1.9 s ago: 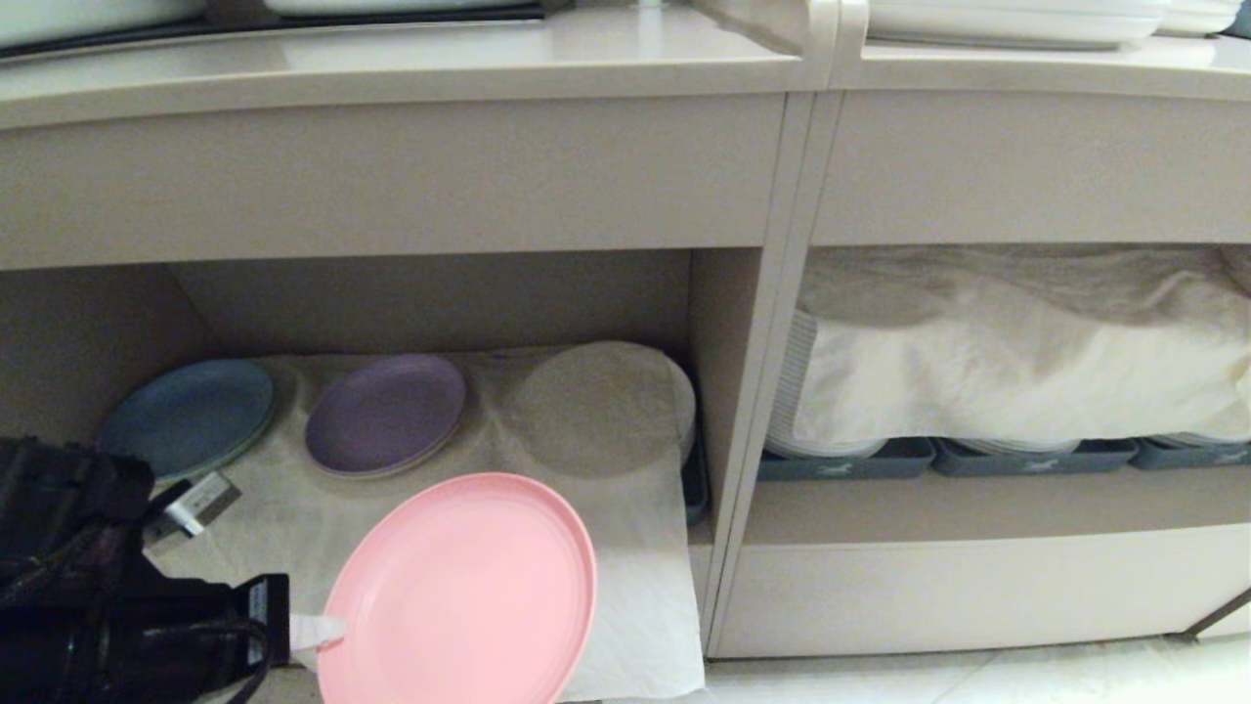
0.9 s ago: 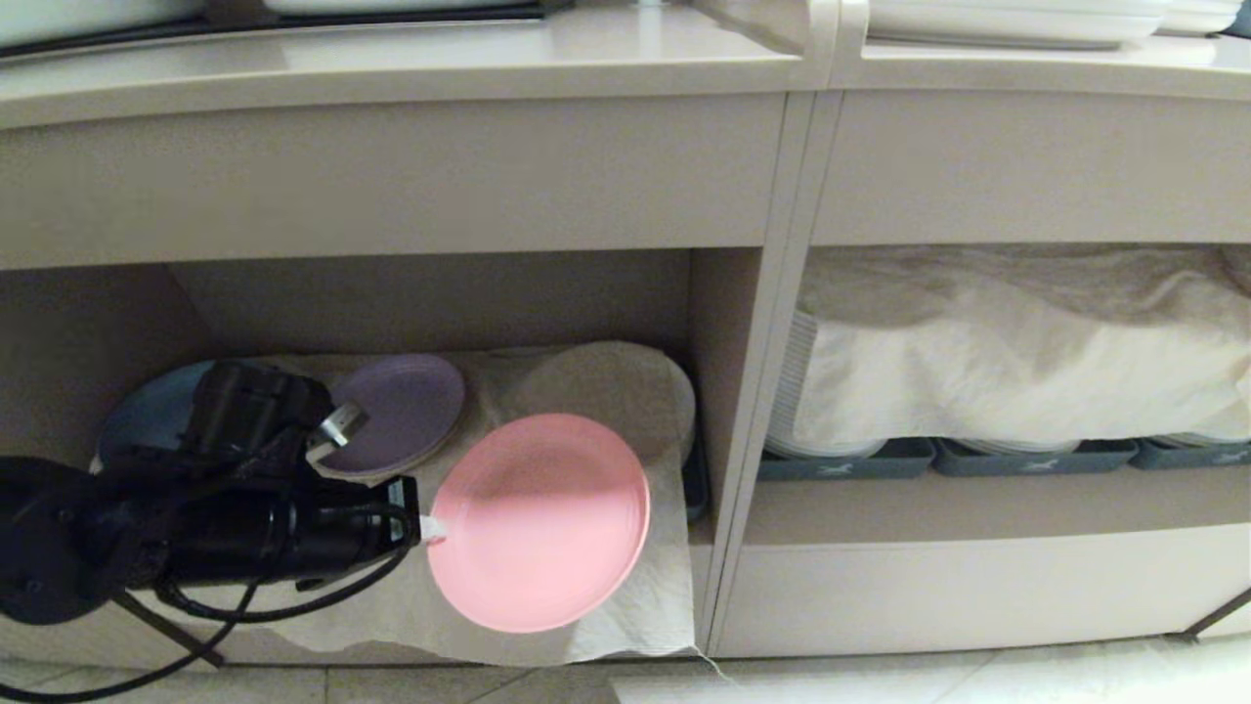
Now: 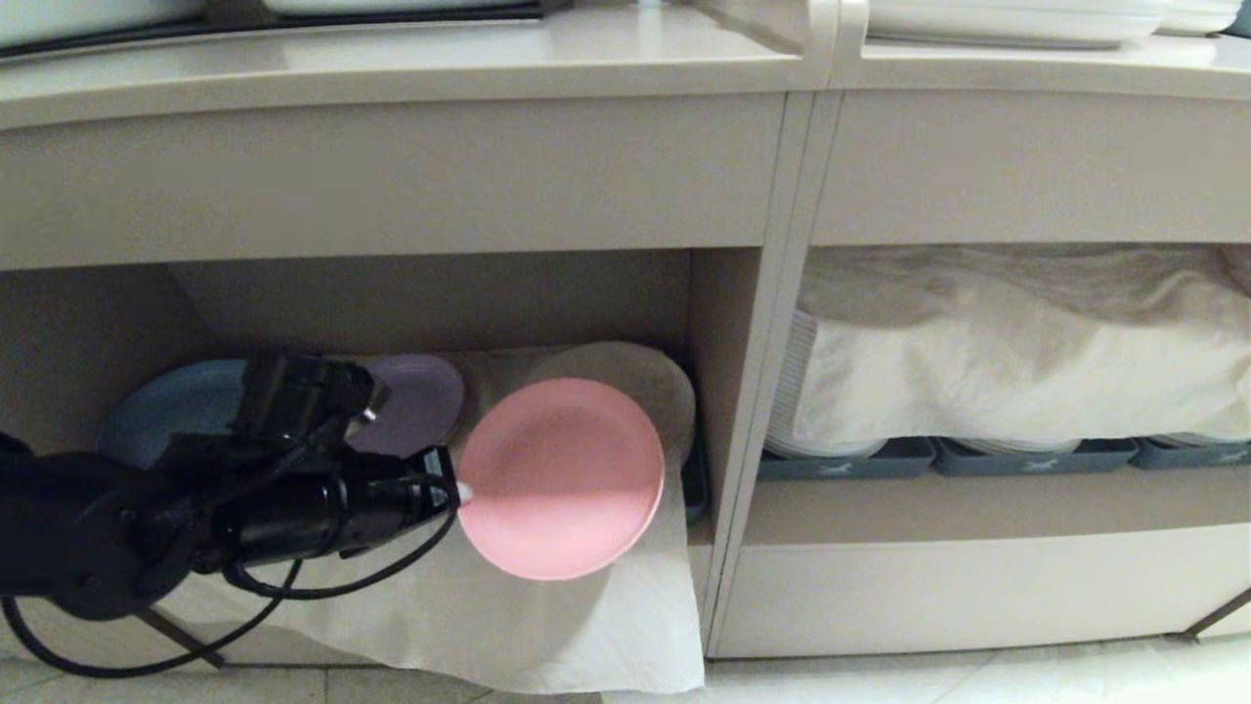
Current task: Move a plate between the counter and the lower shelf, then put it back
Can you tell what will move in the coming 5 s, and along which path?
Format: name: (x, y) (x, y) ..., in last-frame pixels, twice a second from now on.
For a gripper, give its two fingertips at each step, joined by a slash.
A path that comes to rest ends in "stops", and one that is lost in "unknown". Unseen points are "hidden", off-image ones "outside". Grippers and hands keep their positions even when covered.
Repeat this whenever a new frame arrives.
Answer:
pink plate: (561, 479) (568, 481) (576, 478) (586, 462) (593, 450) (599, 439) (600, 430) (596, 422) (592, 414) stops
robot's left gripper: (466, 497)/(470, 495) (475, 499)/(479, 497) (483, 489)/(487, 487) (496, 482)/(500, 480) (509, 470)/(513, 468) (518, 460)/(521, 458) (518, 443)/(521, 441) (514, 436)/(518, 434) (510, 438)/(514, 435) (517, 434)/(521, 431) (520, 430)/(524, 428)

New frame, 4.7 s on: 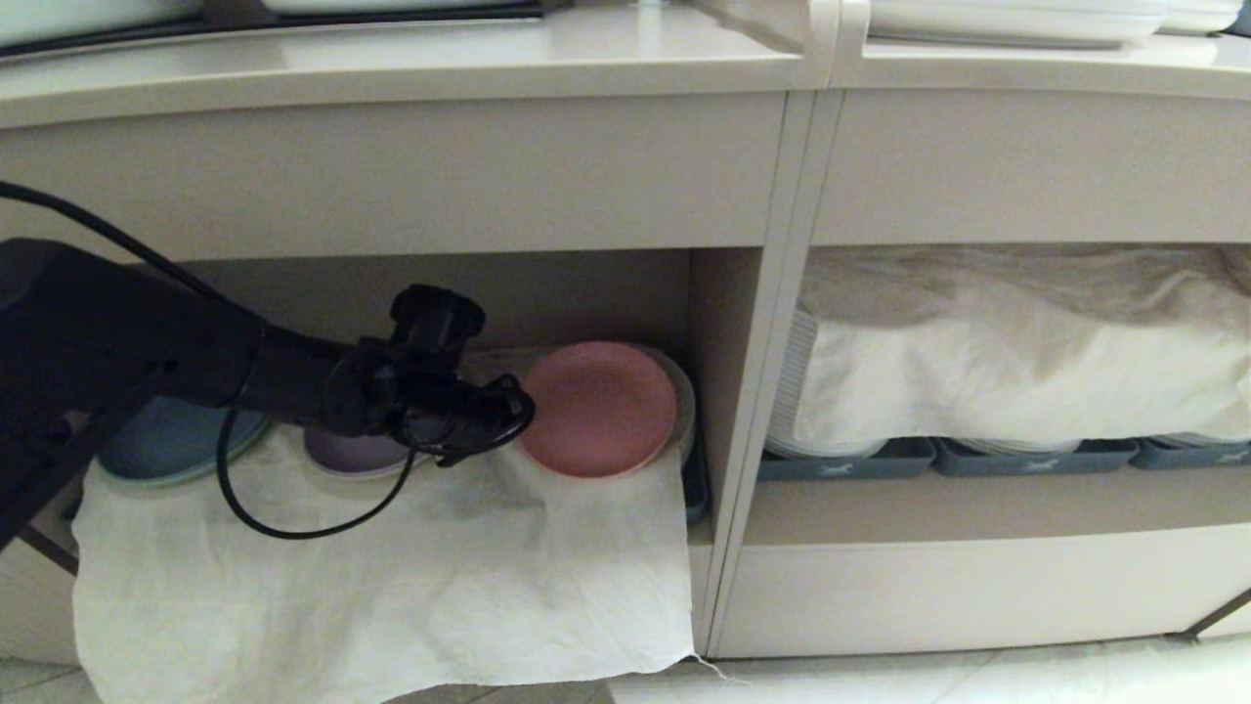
robot's left gripper: (520, 431)/(523, 429) (521, 428)/(525, 426) (525, 424)/(528, 422) (524, 436)/(528, 434) (526, 432)/(529, 430) (526, 436)/(529, 434) (527, 436)/(530, 434) (512, 444)/(545, 422) (500, 443)/(554, 408) (484, 462)/(549, 421) (461, 490)/(534, 445)

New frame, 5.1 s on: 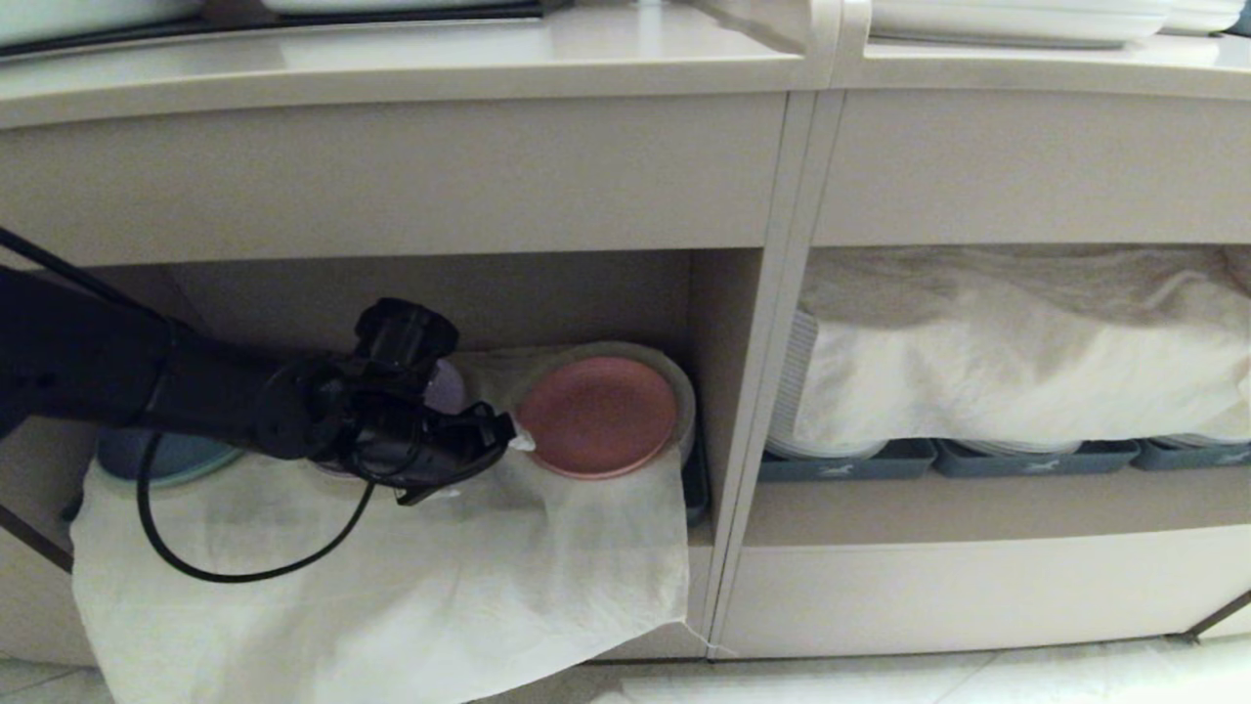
robot's left gripper: (459, 490)/(533, 445) (441, 507)/(521, 458) (403, 555)/(490, 503) (388, 584)/(417, 568) (343, 594)/(346, 593) (291, 597)/(295, 596) (232, 670)/(236, 670) outside outside outside outside

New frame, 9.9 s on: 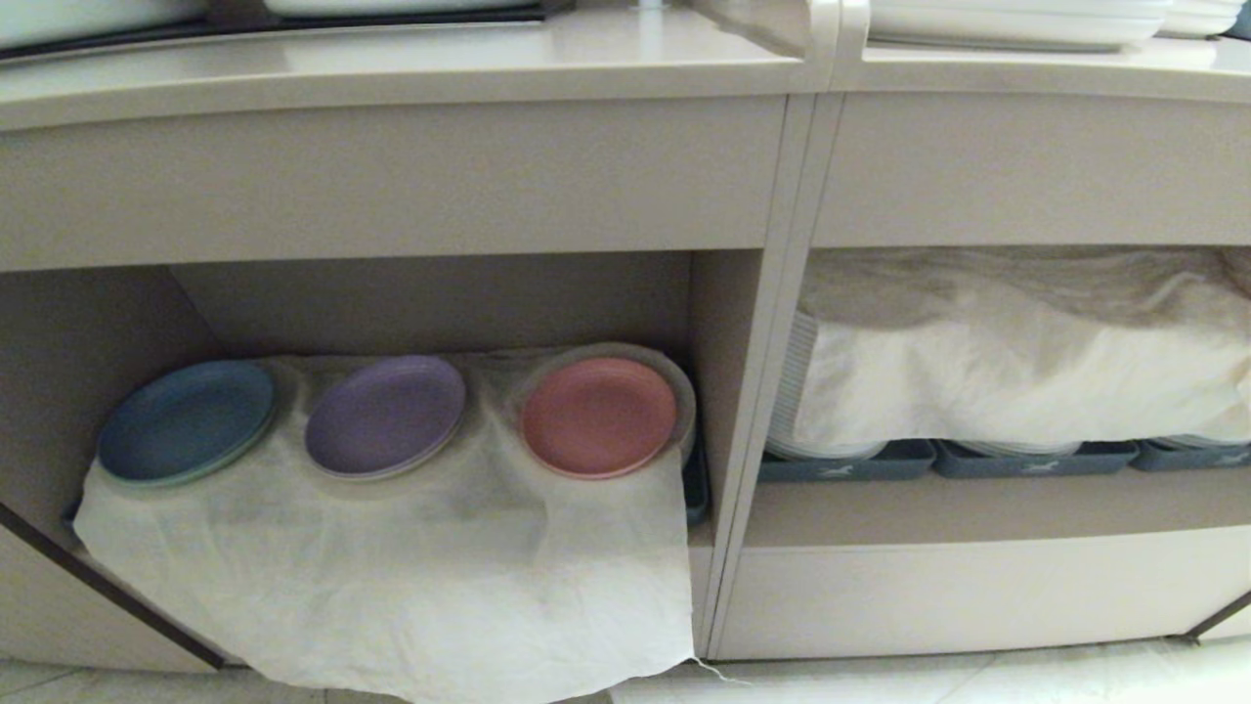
robot's left gripper: outside (135, 660)/(139, 663) (284, 635)/(287, 638) (377, 567)/(380, 568) (475, 546)/(478, 545) (525, 520)/(528, 520) (539, 507)/(541, 506) (519, 508)/(556, 494) (491, 500)/(557, 473) (487, 491)/(562, 460) (494, 476)/(570, 444)

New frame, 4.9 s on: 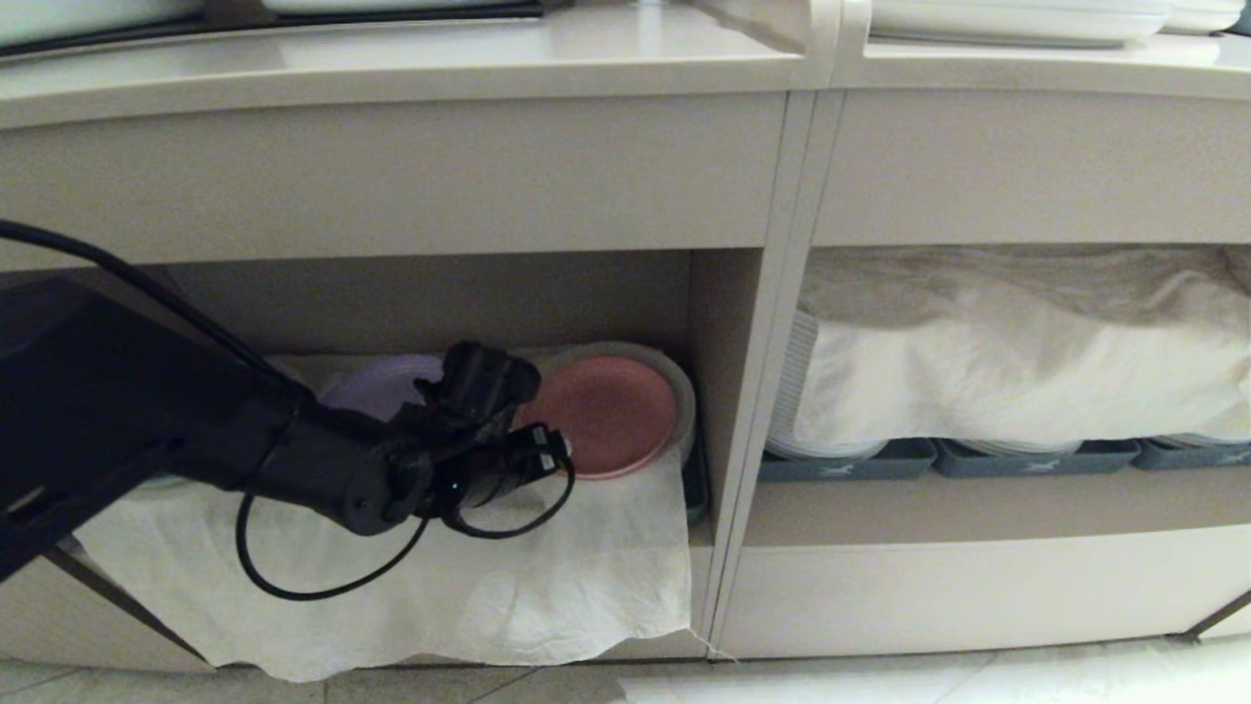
robot's left gripper: (492, 479)/(568, 447) (500, 476)/(576, 444) (504, 471)/(581, 440) (507, 464)/(582, 433) (513, 458)/(587, 427) (516, 460)/(590, 429) (520, 459)/(593, 429) (521, 460)/(594, 430) (522, 457)/(595, 426) stops

